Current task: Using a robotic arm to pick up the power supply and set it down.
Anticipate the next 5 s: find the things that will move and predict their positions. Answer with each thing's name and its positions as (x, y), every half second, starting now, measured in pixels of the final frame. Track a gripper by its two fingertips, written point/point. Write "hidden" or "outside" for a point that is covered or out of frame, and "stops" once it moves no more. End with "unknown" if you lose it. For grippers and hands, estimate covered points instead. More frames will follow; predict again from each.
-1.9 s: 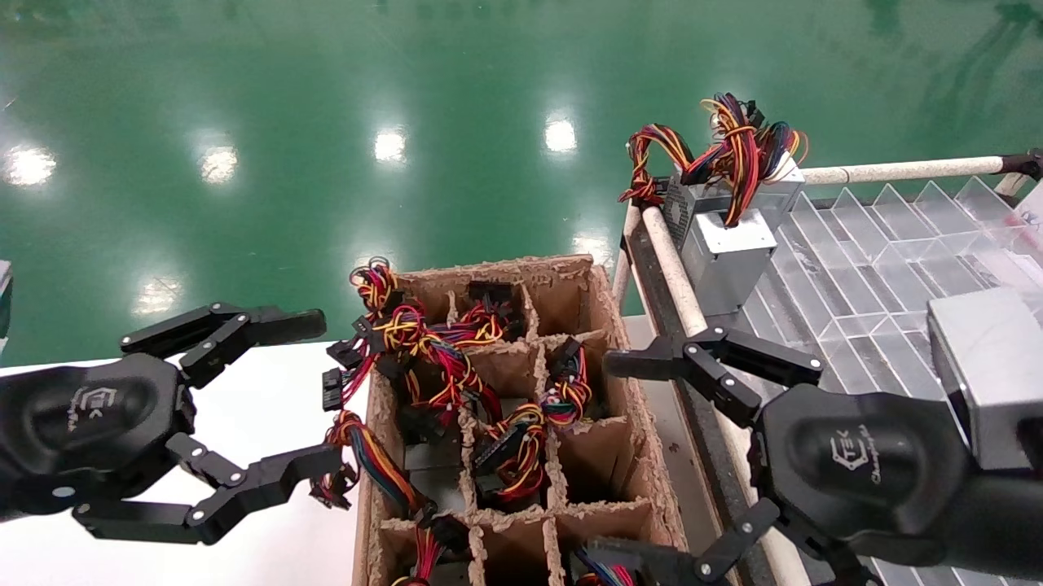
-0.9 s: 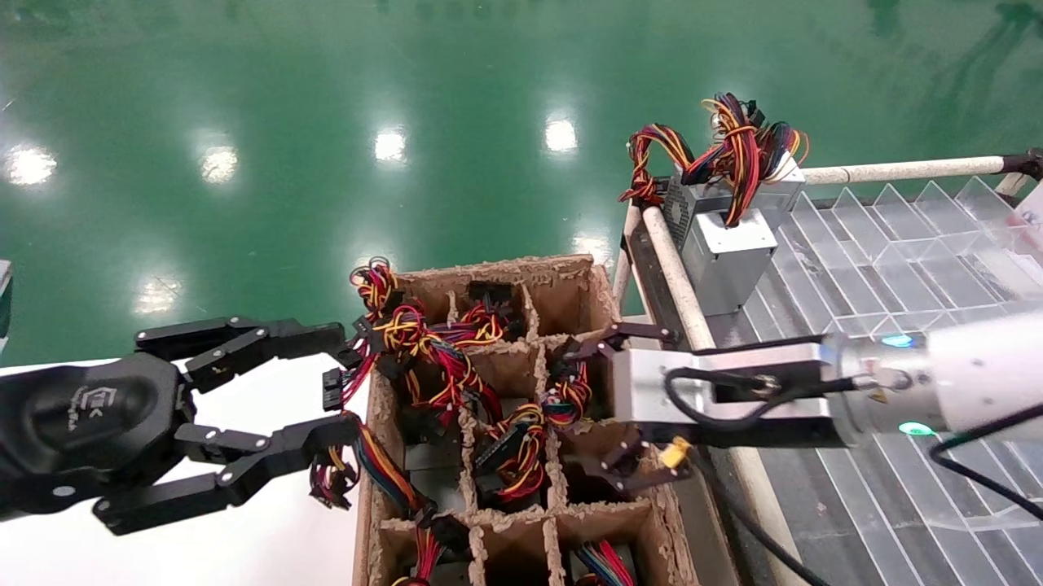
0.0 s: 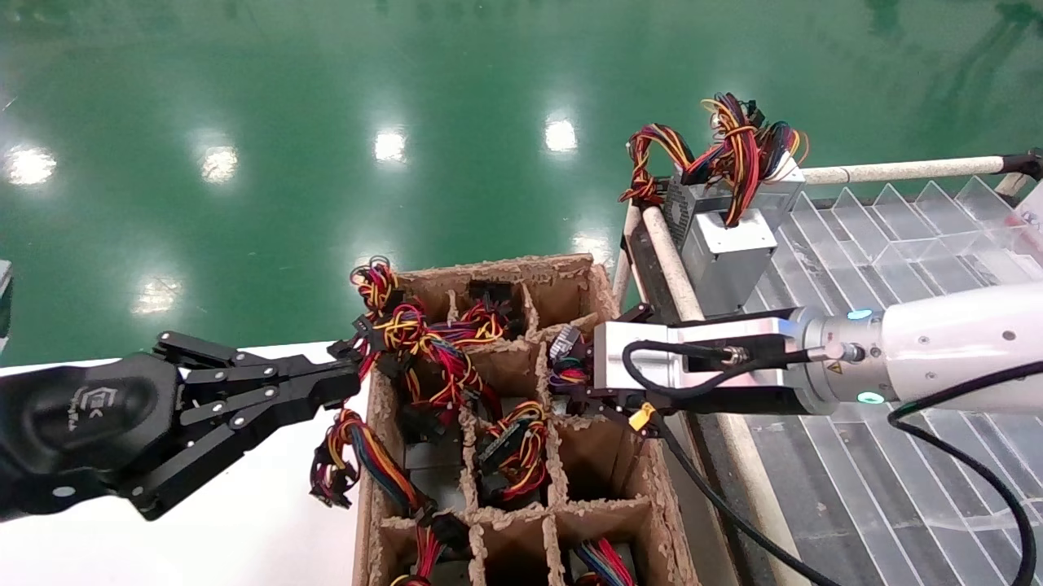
gray power supply with colored cables: (575, 402) (581, 385) (587, 316) (710, 226) (945, 194) (931, 195) (836, 220) (812, 223) (789, 226) (782, 230) (782, 238)
robot's right gripper: (574, 395)/(574, 370) (579, 353)/(578, 338) (601, 229)/(596, 211) (770, 69)/(768, 46) (1021, 65)/(1022, 45) (990, 95)/(991, 79) (900, 111)/(901, 96) (831, 132)/(830, 119) (790, 137)/(789, 124) (782, 137)/(782, 125) (789, 161)/(789, 149)

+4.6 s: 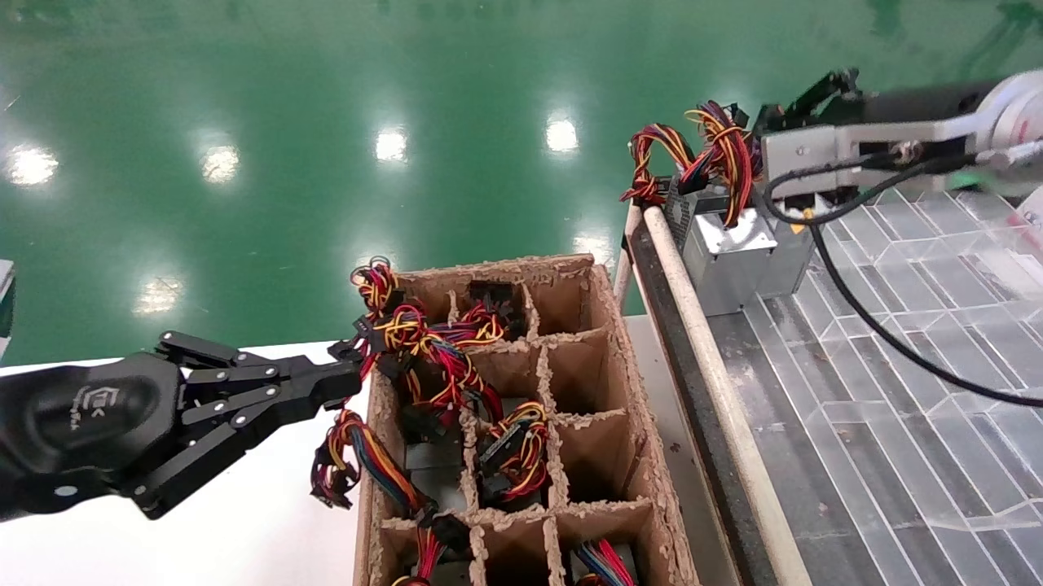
robot's left gripper: (355, 369)/(354, 363) (355, 369)/(354, 363) (355, 369)/(354, 363) (355, 369)/(354, 363) (355, 369)/(354, 363) (355, 369)/(354, 363) (355, 378)/(351, 354) (350, 407)/(340, 332) (337, 435)/(323, 317) (332, 443)/(317, 312) (332, 443)/(317, 312)
robot's right gripper: (784, 144)/(783, 131) (790, 161)/(790, 149) (789, 163)/(789, 142) (791, 161)/(795, 111) (759, 182)/(769, 104) (695, 293)/(708, 211) (637, 388)/(653, 299) (606, 474)/(620, 362) (625, 557)/(628, 401) stops

